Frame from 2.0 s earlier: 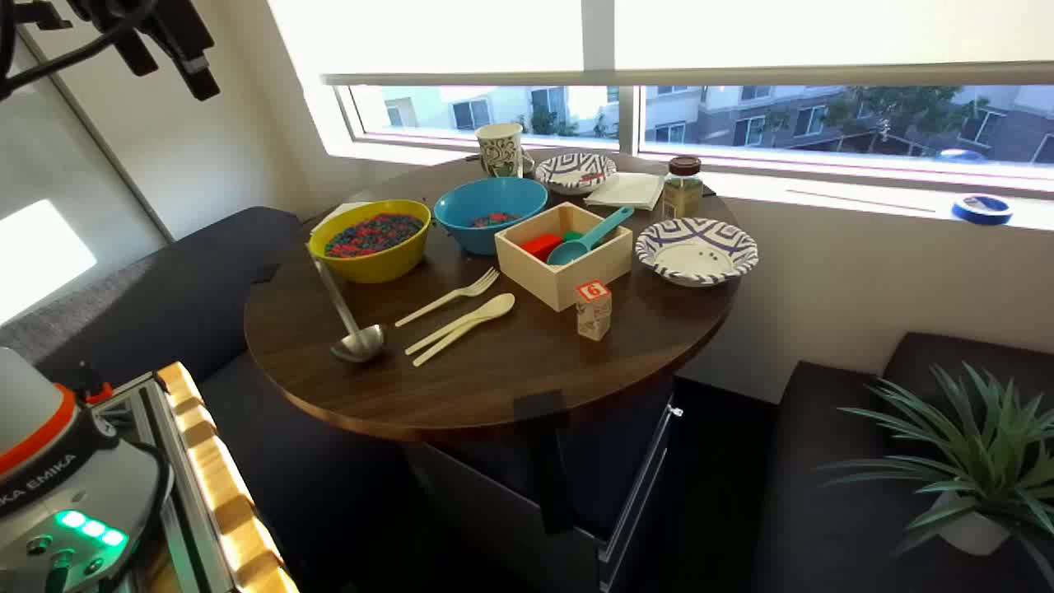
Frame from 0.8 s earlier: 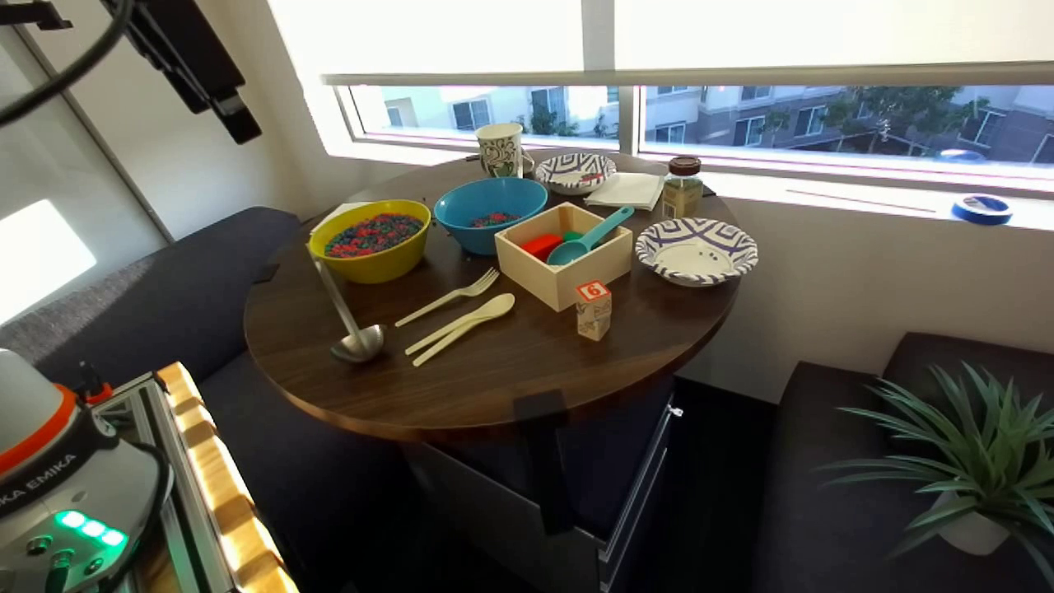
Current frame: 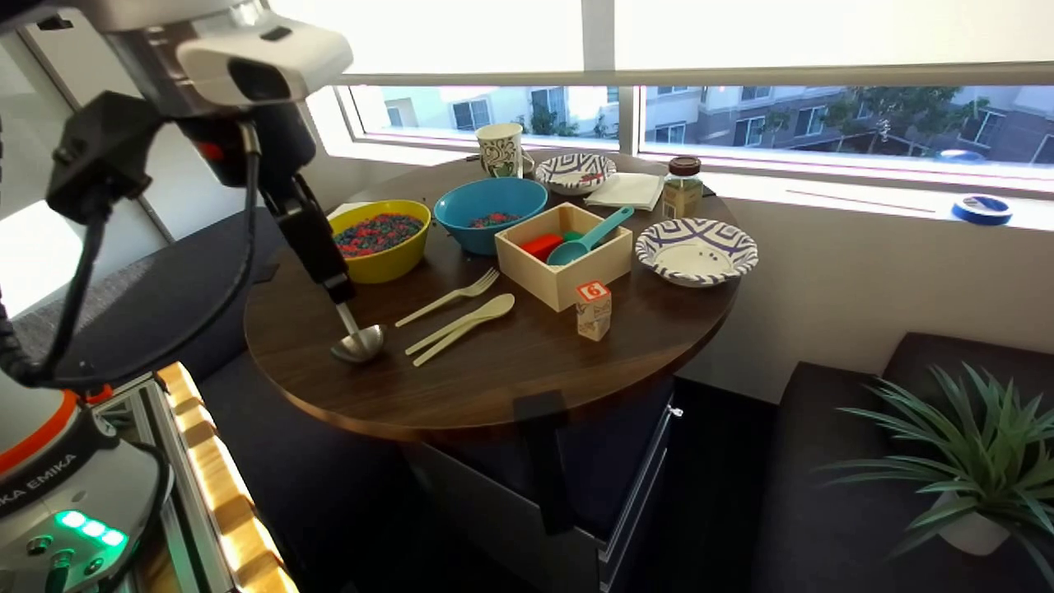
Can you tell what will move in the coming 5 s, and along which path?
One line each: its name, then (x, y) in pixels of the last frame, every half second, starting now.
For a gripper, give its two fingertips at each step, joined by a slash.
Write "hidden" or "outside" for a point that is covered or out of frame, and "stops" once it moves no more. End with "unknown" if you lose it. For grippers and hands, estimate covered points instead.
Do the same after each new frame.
cream plastic spoon: (464, 321) (464, 321) (464, 321) (464, 321) (464, 321) (464, 321) (464, 317) (425, 284) (379, 246) (335, 211) (323, 210)
gripper: (346, 298)/(321, 253) (378, 347)/(354, 302) (408, 364)/(382, 321) (431, 344)/(415, 323) (453, 335)/(441, 320) (460, 333)/(449, 319) (458, 330)/(450, 321) (456, 324)/(452, 320) (422, 279)/(417, 276) (326, 217)/(319, 215) (315, 217)/(308, 215)

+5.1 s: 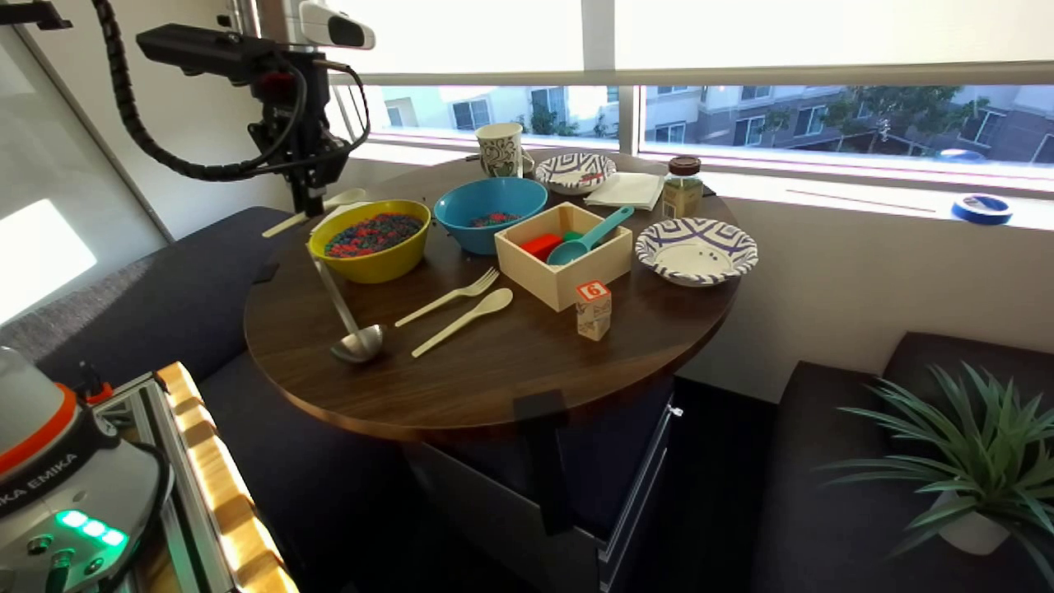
cream plastic spoon: (319, 209) (330, 223) (337, 223) (330, 223) (325, 227) (332, 236) (341, 245) (353, 250) (366, 249) (376, 247) (386, 245)
gripper: (315, 217)/(307, 214) (326, 232)/(319, 228) (331, 233)/(325, 228) (327, 229)/(322, 224) (319, 230)/(316, 224) (326, 240)/(323, 234) (340, 253)/(336, 247) (352, 257)/(347, 252) (367, 257)/(360, 253) (374, 255)/(367, 251) (388, 252)/(380, 250)

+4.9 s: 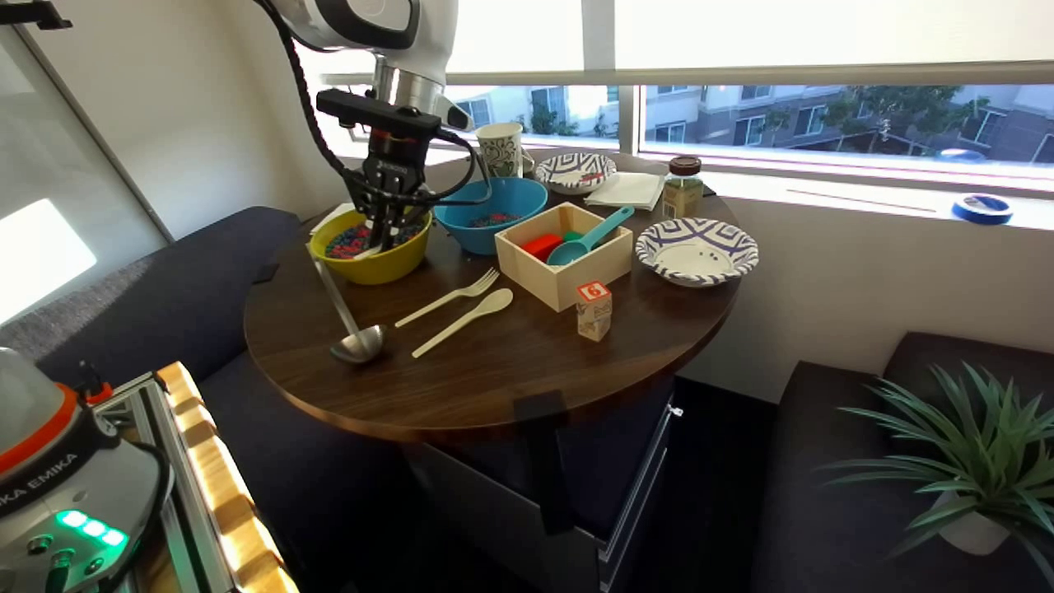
cream plastic spoon: (385, 245) (392, 244) (389, 244) (384, 241) (383, 229) (387, 212) (414, 194) (449, 191) (473, 196) (485, 189) (492, 180)
gripper: (386, 253)/(378, 250) (395, 249)/(387, 248) (394, 247)/(385, 247) (390, 245)/(381, 245) (390, 234)/(381, 235) (391, 215)/(381, 215) (417, 191)/(408, 191) (460, 193)/(451, 194) (480, 199)/(472, 201) (491, 188)/(483, 192) (496, 174)/(489, 180)

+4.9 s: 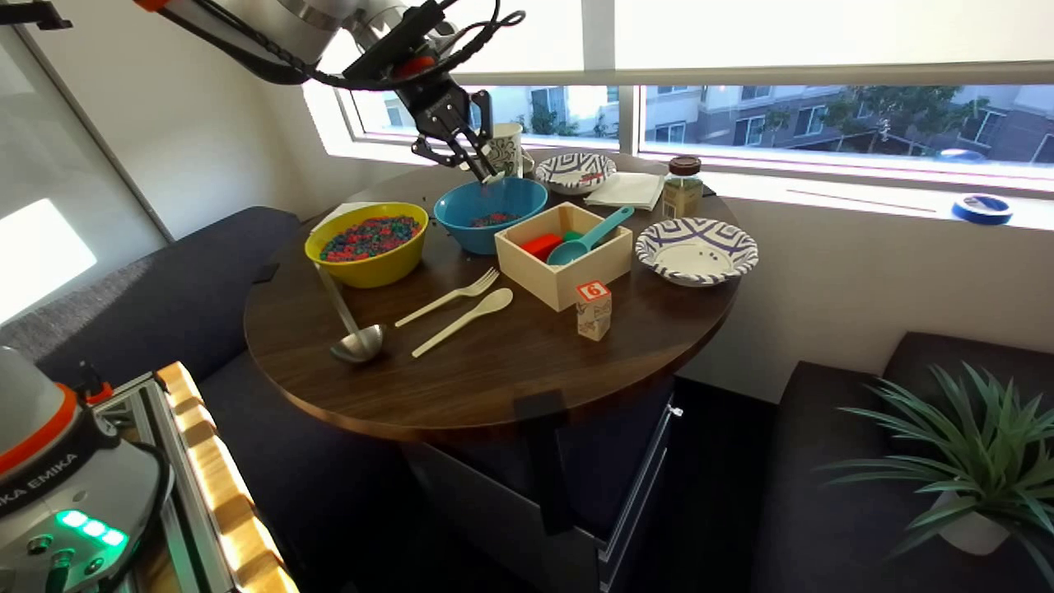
cream plastic spoon: (491, 180) (497, 182) (494, 173) (461, 184) (399, 198) (349, 221) (347, 244) (351, 257) (355, 256) (363, 254) (374, 252)
gripper: (495, 175)/(488, 180) (498, 174)/(492, 181) (496, 161)/(491, 169) (470, 172)/(464, 180) (397, 193)/(388, 198) (348, 216)/(338, 219) (352, 245)/(342, 247) (359, 257)/(350, 258) (366, 258)/(357, 260) (374, 258)/(365, 259) (382, 255)/(374, 256)

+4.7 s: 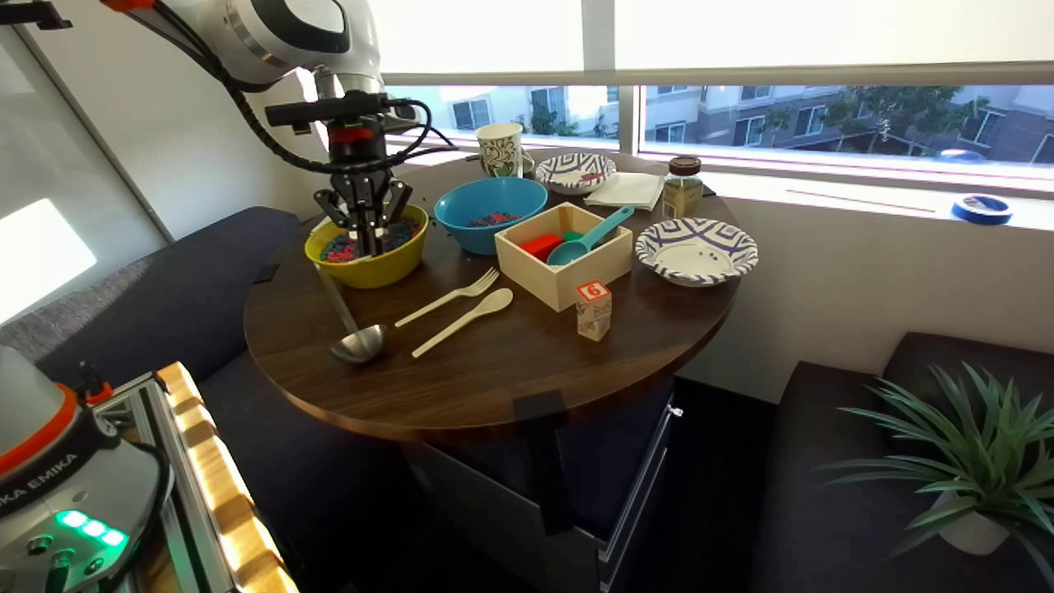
cream plastic spoon: (369, 254) (378, 251) (380, 249) (377, 246) (373, 237) (371, 226) (373, 214) (393, 191) (431, 184) (460, 194) (475, 200)
gripper: (378, 257)/(370, 258) (386, 252)/(378, 254) (387, 252)/(379, 253) (383, 250)/(374, 250) (379, 240)/(370, 241) (377, 227)/(368, 228) (377, 216)/(368, 217) (399, 190)/(389, 191) (437, 177)/(428, 178) (469, 195)/(461, 196) (479, 208)/(471, 210)

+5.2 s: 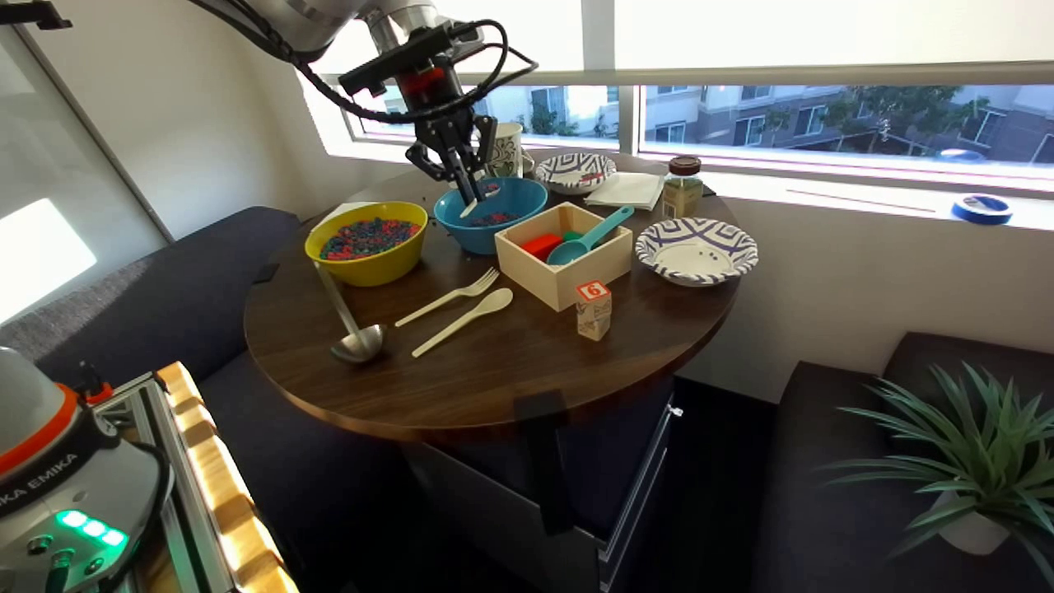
cream plastic spoon: (479, 199) (487, 188) (494, 176) (481, 178) (407, 186) (346, 201) (329, 235) (341, 254) (351, 254) (359, 251) (364, 249)
gripper: (482, 201)/(474, 204) (493, 175)/(486, 181) (498, 161)/(492, 169) (485, 169)/(480, 177) (411, 181)/(403, 186) (345, 196)/(335, 199) (331, 234)/(322, 236) (341, 253)/(332, 254) (362, 256)/(354, 257) (369, 252)/(360, 253) (372, 250)/(363, 250)

